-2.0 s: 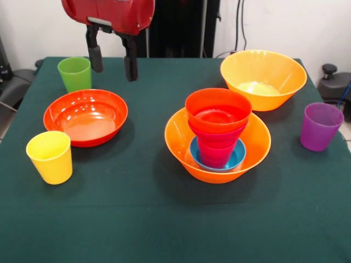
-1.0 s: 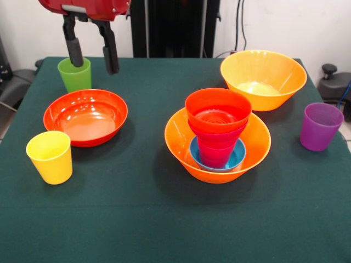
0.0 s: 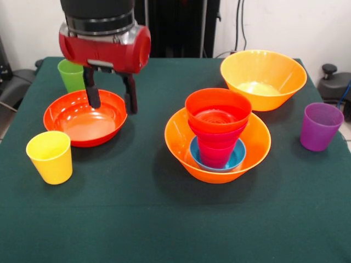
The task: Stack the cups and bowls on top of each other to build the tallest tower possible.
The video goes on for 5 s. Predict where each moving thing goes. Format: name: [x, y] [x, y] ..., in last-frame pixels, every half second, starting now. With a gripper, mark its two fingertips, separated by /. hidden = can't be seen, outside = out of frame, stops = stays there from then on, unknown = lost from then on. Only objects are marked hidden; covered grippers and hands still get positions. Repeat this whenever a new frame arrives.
gripper: [127, 113]/[101, 108] [133, 144]/[107, 140] [138, 162]/[112, 159] [134, 164]/[108, 161] [134, 157]/[108, 154] [129, 157]/[102, 155] [107, 151]/[79, 150] [92, 149]/[63, 148] [93, 153]/[64, 152] stops

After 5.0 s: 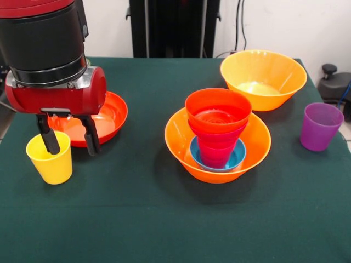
gripper: [92, 154]/[62, 153] [91, 153]/[62, 151] [95, 141]/[66, 140] [98, 125]/[68, 124] [92, 126]/[62, 125] [92, 129]/[63, 128] [92, 130]/[63, 129] [94, 135]/[66, 134] [90, 136]/[62, 135] [87, 130]/[58, 129] [87, 129]/[58, 128]

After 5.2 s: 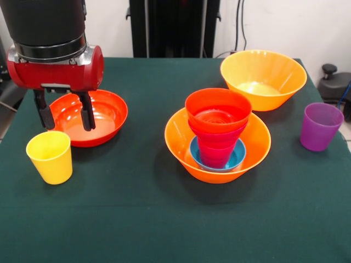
gripper: [86, 130]/[57, 129] [86, 130]/[57, 129] [88, 131]/[59, 130] [87, 143]/[58, 142] [89, 154]/[59, 153] [101, 156]/[71, 156] [117, 151]/[88, 151] [124, 148]/[97, 148] [117, 142]/[91, 142] [111, 137]/[85, 135] [111, 136]/[85, 135]

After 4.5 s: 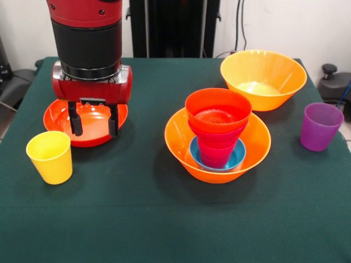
gripper: [111, 136]/[85, 135] [111, 137]/[85, 135] [95, 148]/[67, 146] [80, 153]/[51, 150] [76, 155]/[46, 152] [71, 156]/[41, 152] [76, 154]/[47, 151] [101, 148]/[74, 146] [116, 143]/[90, 142] [116, 139]/[91, 138] [116, 137]/[91, 136]

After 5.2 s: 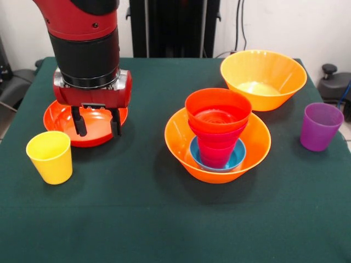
yellow cup: [50, 157] [50, 157] [50, 157] [50, 157] [50, 157] [50, 157] [50, 157] [55, 155] [61, 154] [62, 156] [54, 158]
gripper: [114, 137]/[89, 136] [108, 139]/[82, 137] [96, 144]/[69, 142] [88, 144]/[61, 142] [78, 143]/[52, 140] [74, 139]/[49, 136] [86, 138]/[63, 136] [98, 150]/[77, 149] [103, 161]/[82, 160] [96, 161]/[88, 161] [73, 158]/[73, 158]

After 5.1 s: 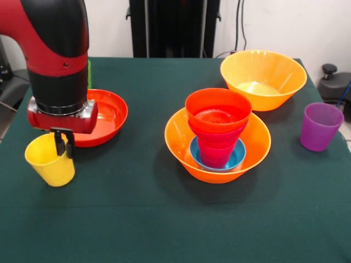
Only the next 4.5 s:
yellow cup: [52, 159] [30, 157] [21, 124] [62, 64] [177, 32] [222, 24] [215, 29] [205, 33] [206, 32] [226, 33]
gripper: [69, 157]/[69, 157] [50, 151]/[50, 151] [41, 115]/[41, 115] [93, 44]/[93, 44] [218, 3]/[218, 3] outside [246, 11]/[246, 11] [232, 18]/[232, 18] [235, 18]/[235, 18] [256, 21]/[256, 21]

